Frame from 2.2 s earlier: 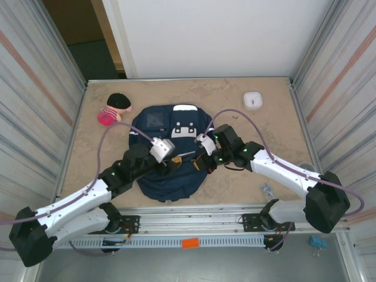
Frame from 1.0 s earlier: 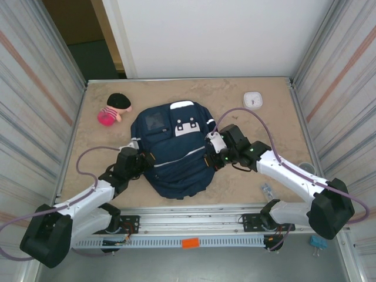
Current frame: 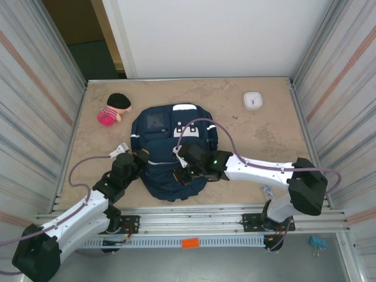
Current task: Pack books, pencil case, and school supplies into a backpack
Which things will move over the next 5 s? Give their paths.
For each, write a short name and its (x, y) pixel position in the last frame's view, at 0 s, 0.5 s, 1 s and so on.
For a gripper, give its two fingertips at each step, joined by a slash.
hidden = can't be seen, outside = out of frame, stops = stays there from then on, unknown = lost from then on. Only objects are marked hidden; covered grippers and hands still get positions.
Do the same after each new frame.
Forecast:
robot's left gripper: (146, 151)/(146, 150) (145, 149)/(145, 149) (147, 149)/(147, 149) (148, 152)/(151, 149) (153, 161)/(161, 158) (162, 167)/(170, 166) (164, 162)/(167, 161) (156, 161)/(157, 161) (164, 161)/(165, 161) (161, 161)/(161, 161) (157, 154)/(157, 154)
robot's right gripper: (176, 173)/(176, 173) (161, 176)/(167, 172) (179, 163)/(188, 165) (184, 152)/(185, 152) (180, 143)/(180, 144) (176, 143)/(176, 143) (174, 144)/(174, 144) (184, 140)/(184, 140) (177, 142)/(185, 145) (180, 146)/(181, 146) (184, 143)/(184, 143)

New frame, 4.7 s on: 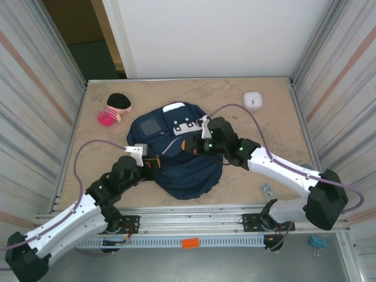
small clear plastic stationery case: (270, 193) (270, 193) (270, 193) (270, 193) (270, 193) (270, 193) (270, 191) (262, 176) (253, 159) (250, 152) (250, 152)
robot's left gripper: (157, 158)/(158, 159) (146, 151)/(154, 150) (137, 149)/(147, 147) (139, 150)/(150, 148) (140, 148)/(152, 148) (143, 147)/(154, 147) (144, 147)/(155, 147) stops
robot's right gripper: (184, 143)/(184, 143) (184, 140)/(184, 140) (169, 146)/(169, 146) (184, 153)/(194, 154) (241, 152)/(252, 159) (269, 173)/(274, 186) (262, 176)/(267, 190) (258, 167)/(262, 181) (241, 141)/(247, 153) (249, 128)/(259, 140) (248, 139)/(260, 150)

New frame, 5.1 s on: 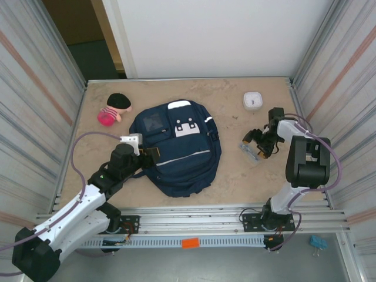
navy blue backpack: (176, 147) (176, 147) (176, 147) (176, 147) (176, 147) (176, 147) (176, 147) (176, 147) (183, 158) stops
small clear plastic stationery case: (250, 152) (249, 153) (249, 153) (243, 152) (236, 150) (230, 150) (225, 152) (227, 152) (235, 155) (228, 164) (206, 168)
robot's left gripper: (146, 149)/(156, 148) (147, 148)/(157, 148) (146, 147)/(156, 147) (146, 148)/(156, 148) (153, 144)/(165, 147) (171, 152)/(183, 165) (180, 150)/(190, 165) (183, 147)/(183, 147) (196, 158)/(197, 159) (195, 148)/(196, 148) (195, 148)/(196, 148)
robot's right gripper: (246, 143)/(259, 153) (244, 146)/(257, 153) (242, 149)/(256, 151) (244, 151)/(255, 152) (239, 142)/(246, 145) (227, 144)/(232, 148) (225, 145)/(230, 149) (225, 145)/(230, 149) (236, 148)/(241, 152) (227, 159)/(232, 163) (202, 164)/(207, 169)

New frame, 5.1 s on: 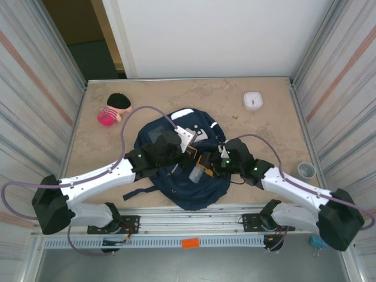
small clear plastic stationery case: (201, 169) (193, 160) hidden hidden hidden hidden hidden hidden hidden hidden hidden
robot's left gripper: (194, 148)/(195, 148) (191, 147)/(192, 148) (170, 144)/(181, 149) (154, 163)/(164, 169) (157, 167)/(165, 175) (171, 176)/(175, 184) (171, 175)/(175, 182) (174, 181)/(174, 182) (172, 180)/(172, 180) (171, 180)/(171, 180) (173, 185)/(174, 186)
robot's right gripper: (198, 161)/(203, 166) (194, 151)/(200, 160) (209, 158)/(215, 165) (201, 165)/(206, 170) (204, 161)/(206, 163) (207, 162)/(209, 163) (208, 162)/(209, 163) (208, 161)/(209, 163) (199, 177)/(207, 181) (188, 180)/(192, 183) (185, 173)/(186, 174)

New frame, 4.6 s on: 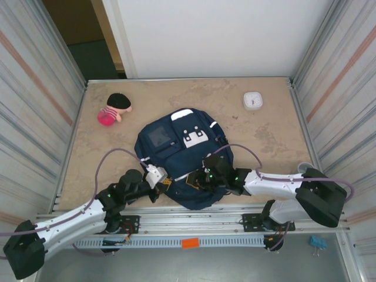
navy blue backpack: (184, 157) (186, 158) (187, 159) (190, 156) (194, 155) (195, 155) (195, 155) (196, 155) (195, 155) (191, 154) (184, 152)
robot's left gripper: (171, 181)/(171, 181) (175, 186)/(175, 186) (186, 191)/(186, 192) (187, 170)/(189, 187) (191, 166)/(191, 179) (196, 170)/(196, 171) (196, 171)/(196, 171) (195, 171)/(195, 171) (191, 165)/(191, 166) (184, 165)/(185, 165) (154, 155)/(168, 158)
robot's right gripper: (187, 179)/(189, 181) (185, 172)/(186, 173) (189, 174)/(191, 175) (205, 166)/(206, 166) (210, 167)/(211, 167) (215, 162)/(221, 162) (205, 177)/(212, 176) (207, 176)/(208, 176) (217, 171)/(217, 171) (211, 177)/(211, 177) (192, 180)/(193, 180)

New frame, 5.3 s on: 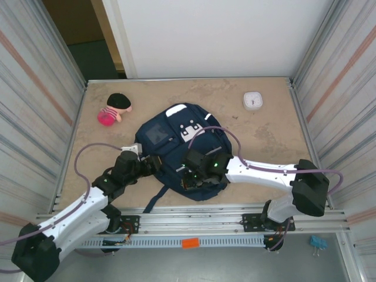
navy blue backpack: (184, 152) (184, 153) (184, 154) (184, 154) (183, 153) (180, 152) (178, 152) (176, 153) (177, 155) (178, 156) (179, 157)
robot's left gripper: (146, 162)/(158, 158) (148, 149)/(158, 143) (149, 152)/(155, 145) (161, 166)/(165, 160) (166, 164)/(167, 164) (154, 159)/(155, 158) (151, 159)/(153, 157) (165, 149)/(173, 156) (190, 164)/(193, 178) (199, 166)/(199, 167) (194, 171)/(194, 172)
robot's right gripper: (185, 183)/(185, 183) (172, 183)/(172, 183) (172, 181)/(172, 181) (172, 181)/(172, 181) (173, 180)/(173, 180) (199, 173)/(199, 173) (211, 165)/(211, 165) (207, 171)/(207, 171) (207, 171)/(207, 171) (211, 167)/(211, 167) (212, 162)/(212, 162)

